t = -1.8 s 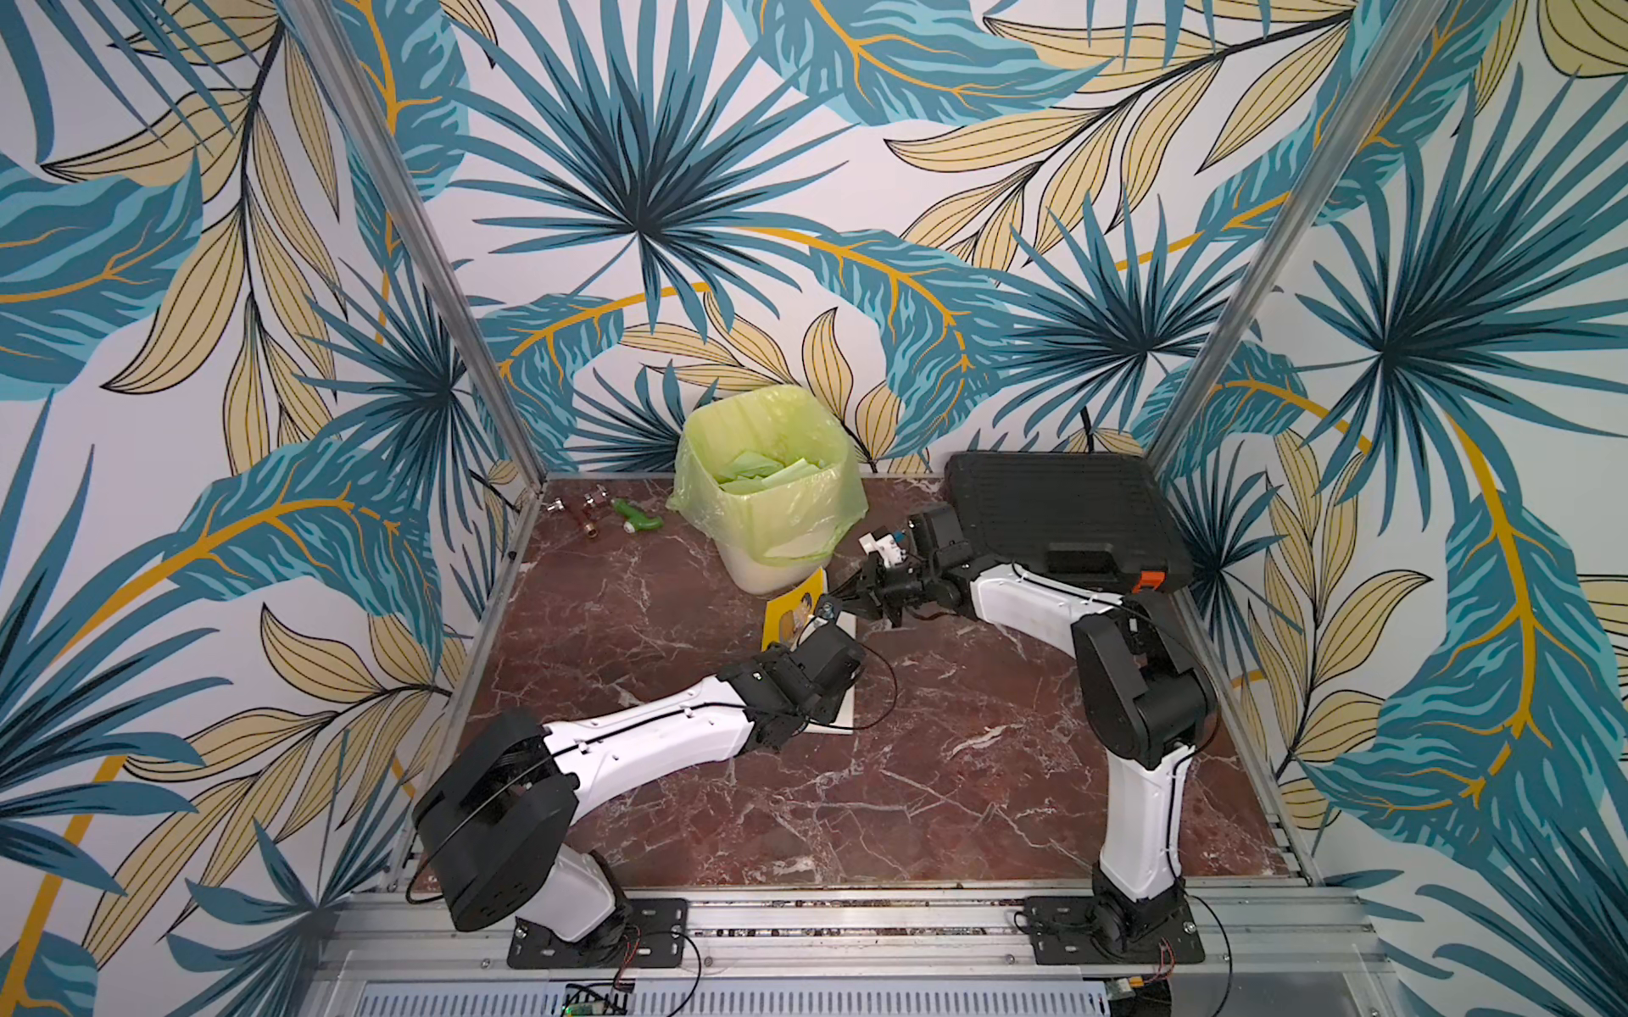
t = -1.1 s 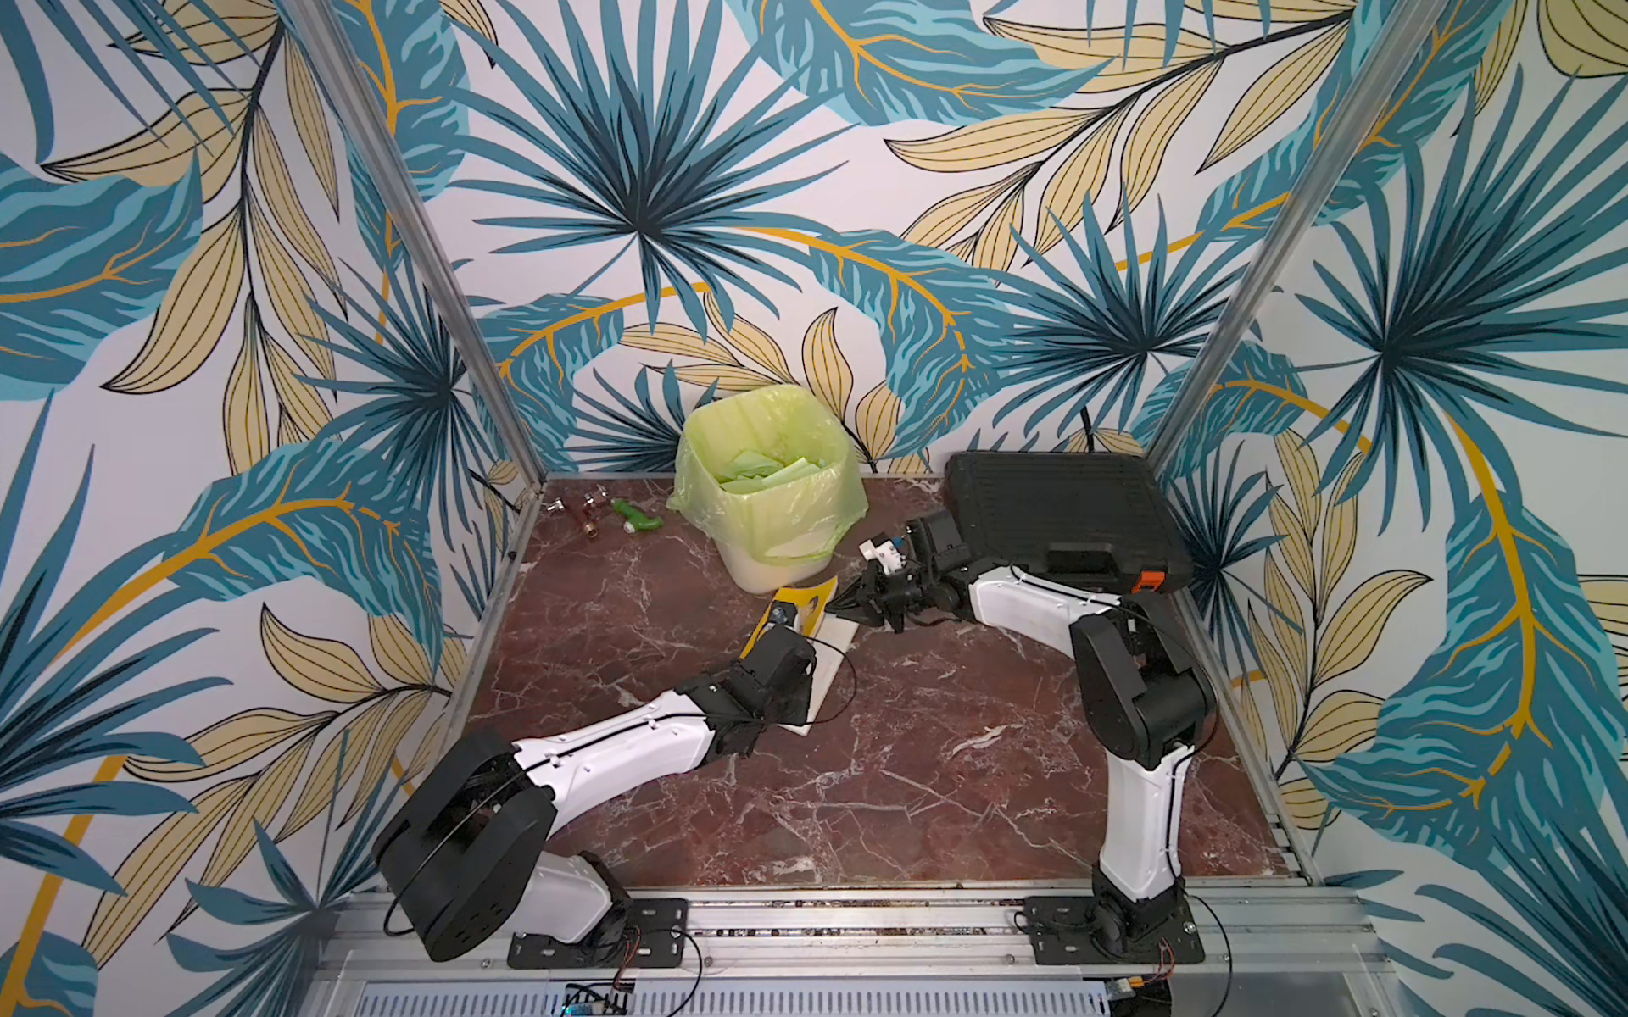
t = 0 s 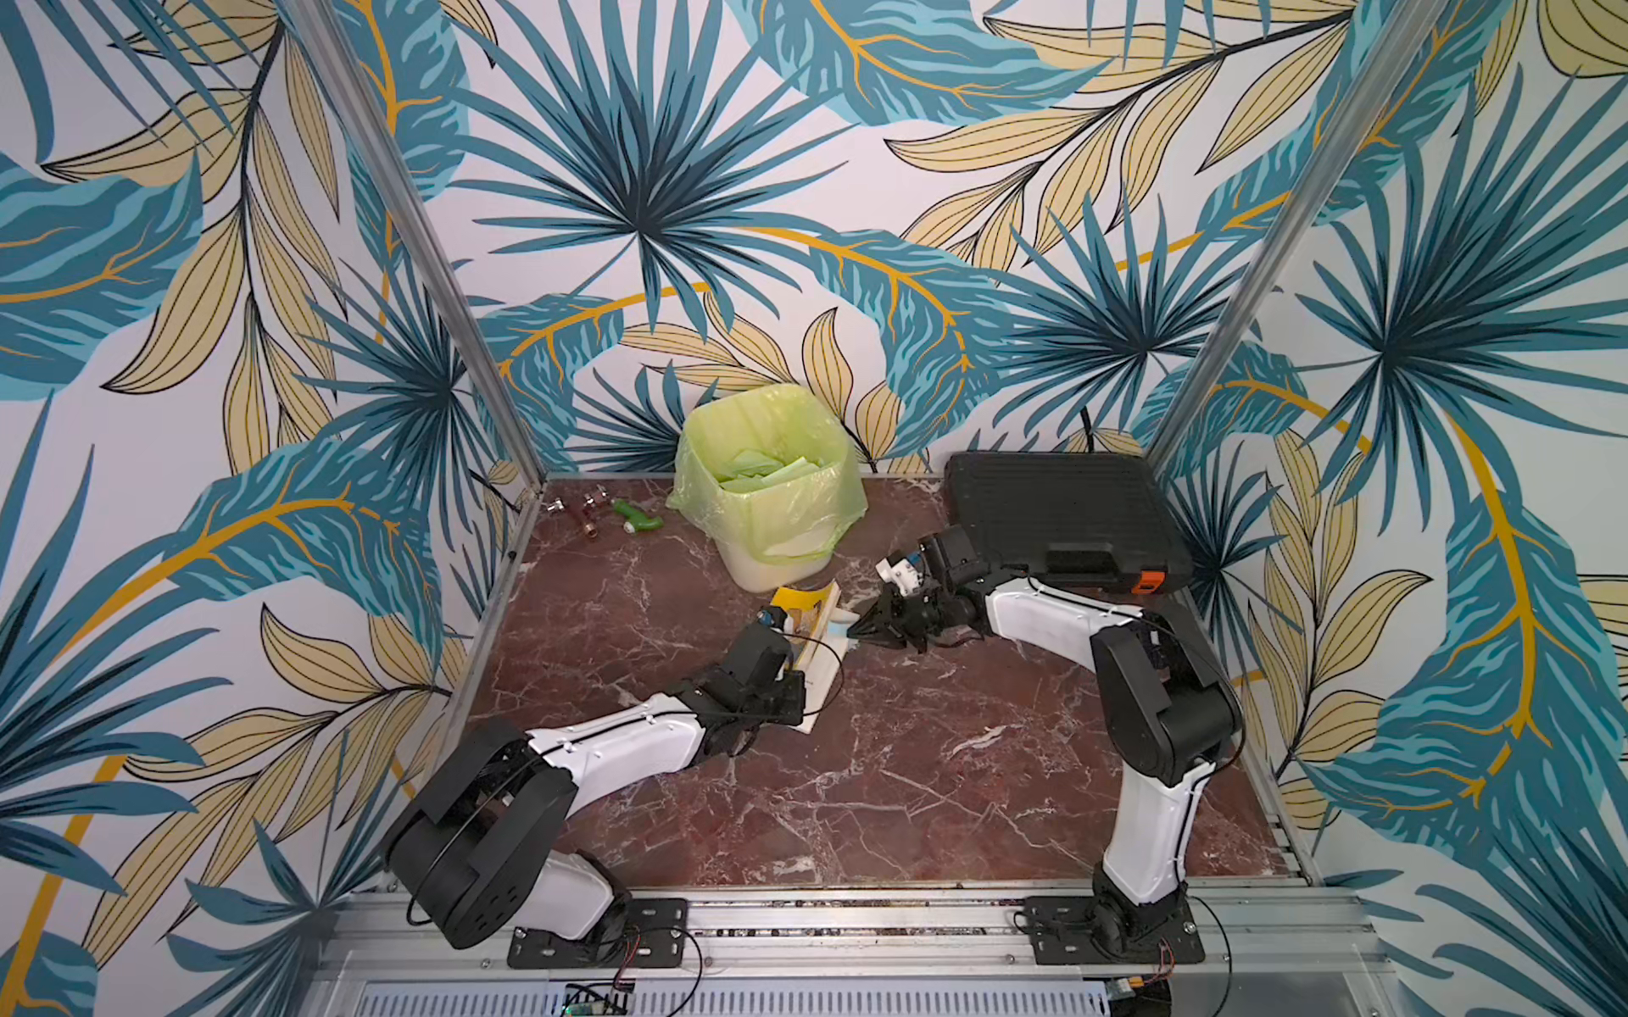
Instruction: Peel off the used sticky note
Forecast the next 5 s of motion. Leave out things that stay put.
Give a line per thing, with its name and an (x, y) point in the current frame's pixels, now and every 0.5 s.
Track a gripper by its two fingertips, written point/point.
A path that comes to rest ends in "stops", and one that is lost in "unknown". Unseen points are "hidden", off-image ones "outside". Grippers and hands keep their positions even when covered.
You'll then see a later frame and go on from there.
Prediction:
blue sticky note: (842, 628) (846, 523) (814, 435) (800, 436) (792, 456) (786, 473) stops
right gripper: (847, 628)/(850, 636) (853, 525)/(856, 533) (820, 440)/(823, 447) (825, 473)/(828, 482) (841, 534)/(846, 543) (850, 584)/(856, 595) (829, 595)/(834, 605) stops

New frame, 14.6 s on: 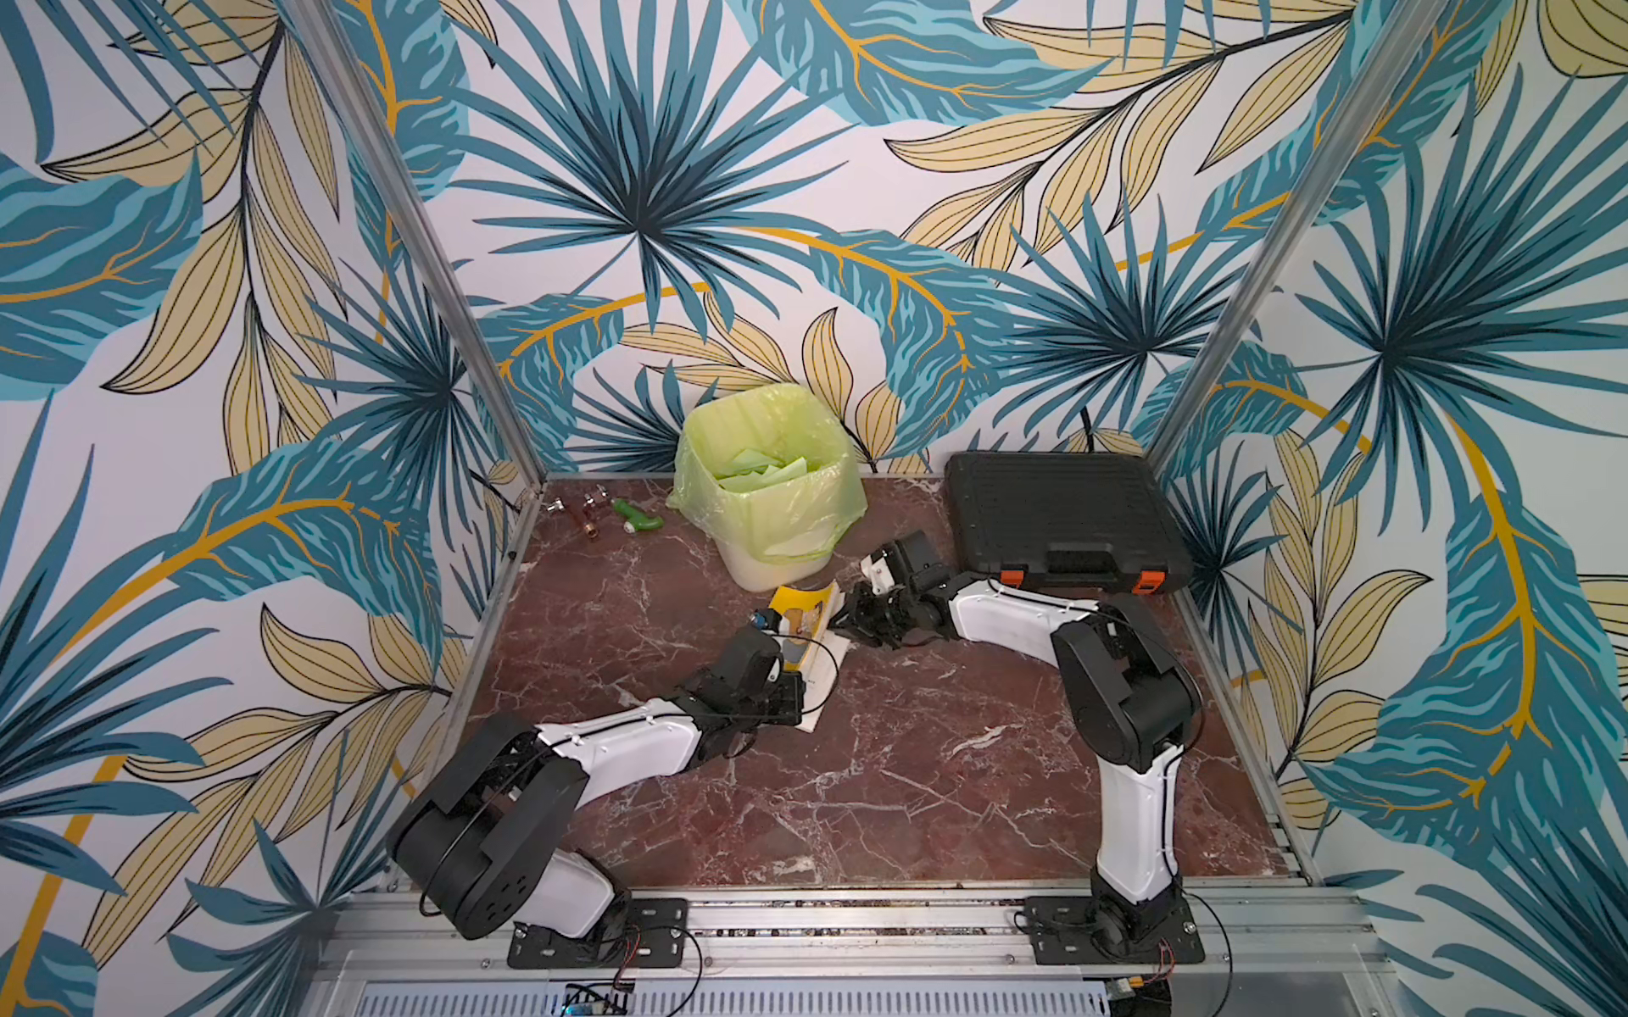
left gripper: (789, 638)/(799, 643) (789, 636)/(801, 643) (789, 633)/(801, 643) (789, 632)/(802, 642) (791, 628)/(806, 635) (782, 628)/(792, 633) (758, 630)/(766, 635) (758, 628)/(765, 633) (755, 625)/(763, 630) stops
right gripper: (827, 620)/(832, 628) (827, 620)/(834, 631) (822, 618)/(829, 631) (817, 615)/(824, 631) (816, 616)/(823, 631) (806, 624)/(813, 636) (830, 636)/(836, 646) (811, 640)/(819, 651) (804, 634)/(812, 647) (806, 646)/(816, 659) (798, 648)/(808, 659)

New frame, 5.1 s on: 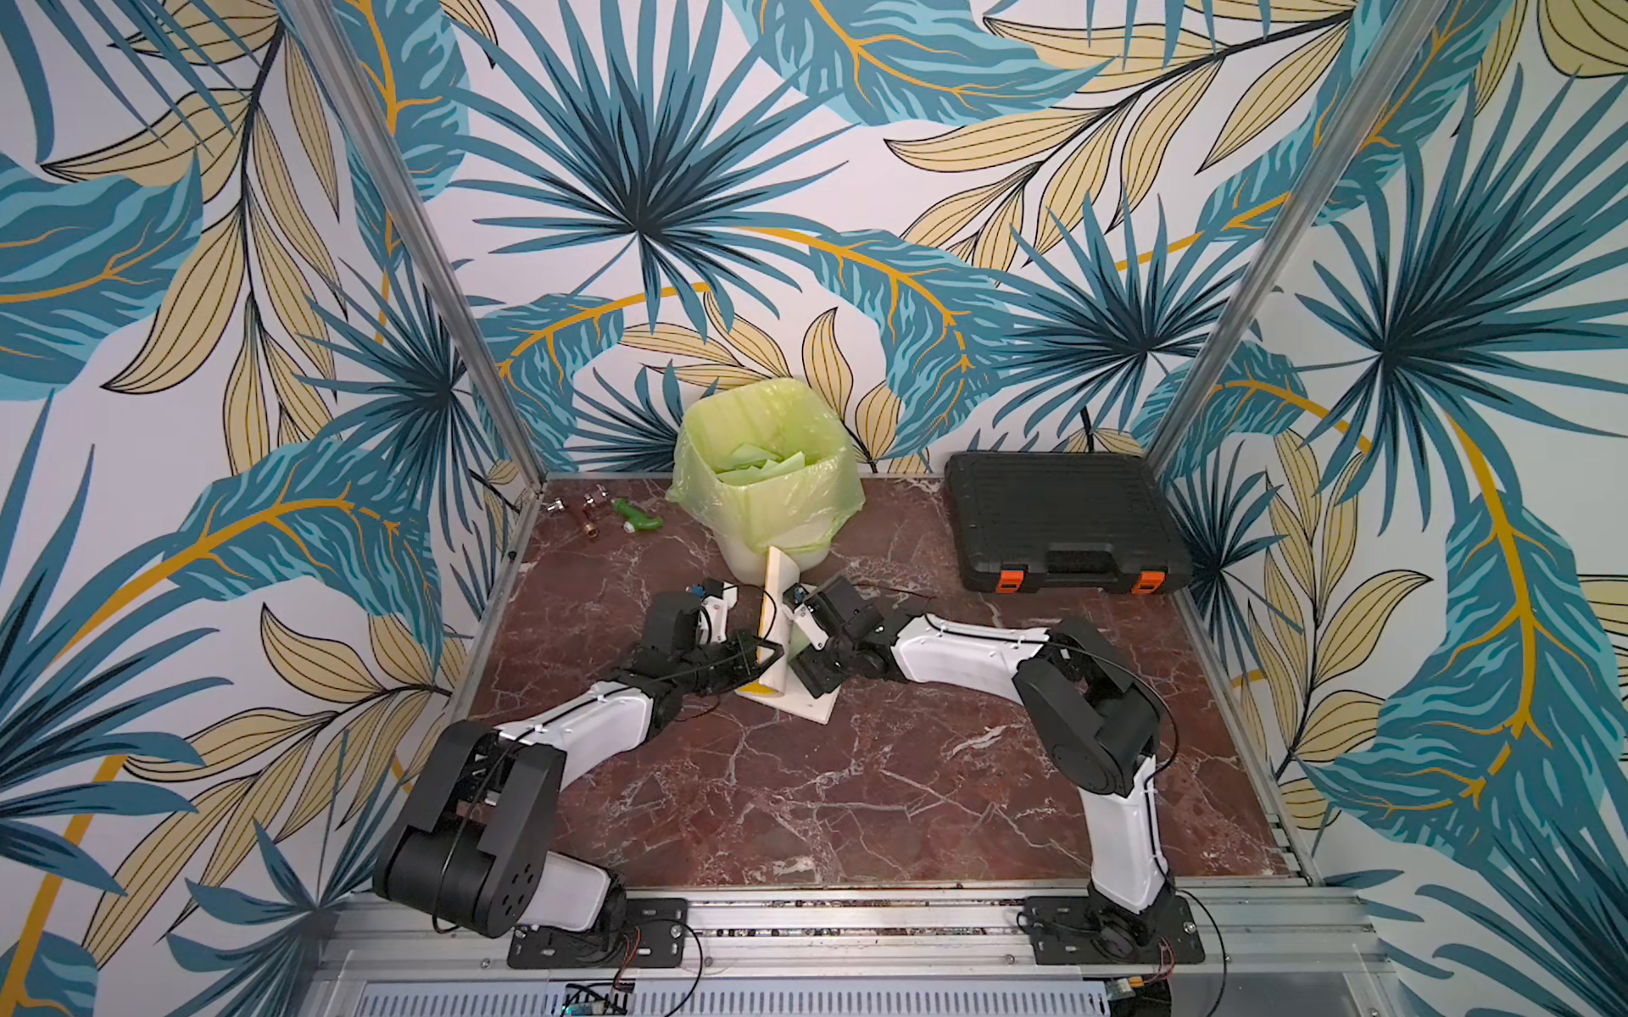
yellow book: (794, 638) (794, 638) (794, 638) (794, 638) (794, 638) (794, 638) (794, 638) (799, 644) (809, 651) (829, 654) (847, 659)
light green sticky note: (801, 653) (801, 653) (801, 653) (801, 653) (801, 653) (801, 648) (806, 633) (859, 606) (885, 478) (813, 431) (789, 465)
left gripper: (748, 615)/(756, 620) (747, 615)/(755, 620) (745, 615)/(753, 620) (745, 615)/(753, 620) (745, 615)/(753, 620) (745, 615)/(753, 620) (745, 615)/(753, 620) (754, 619)/(762, 624) (781, 620)/(789, 625) (814, 626)/(821, 631) (832, 628)/(839, 633)
right gripper: (796, 648)/(806, 659) (794, 647)/(804, 657) (794, 643)/(804, 653) (797, 645)/(807, 654) (802, 650)/(809, 658) (806, 648)/(811, 656) (814, 641)/(819, 646) (865, 615)/(868, 620) (893, 493)/(895, 501) (822, 436)/(829, 448) (796, 440)/(817, 470)

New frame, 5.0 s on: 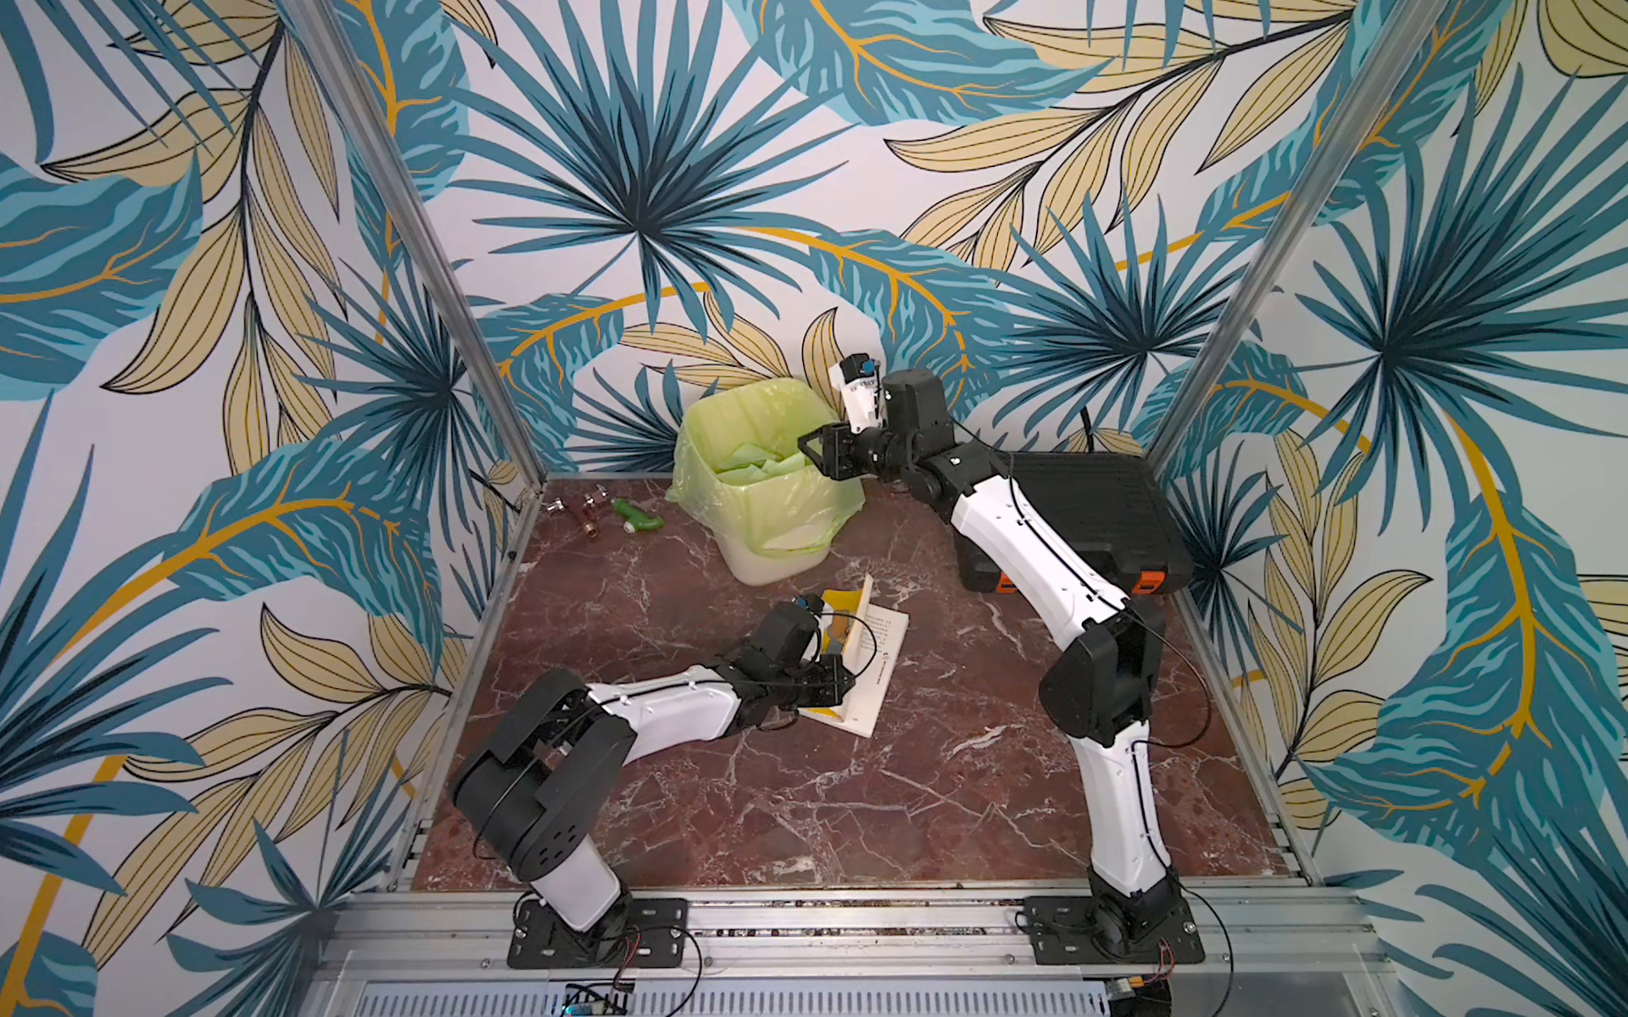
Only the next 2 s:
left gripper: (832, 628)/(839, 633) (812, 612)/(828, 622) (737, 600)/(754, 608) (680, 613)/(692, 617) (652, 604)/(662, 607)
right gripper: (796, 440)/(817, 470) (906, 496)/(920, 522) (974, 567)/(987, 579) (1033, 595)/(1046, 599) (1063, 605)/(1074, 605)

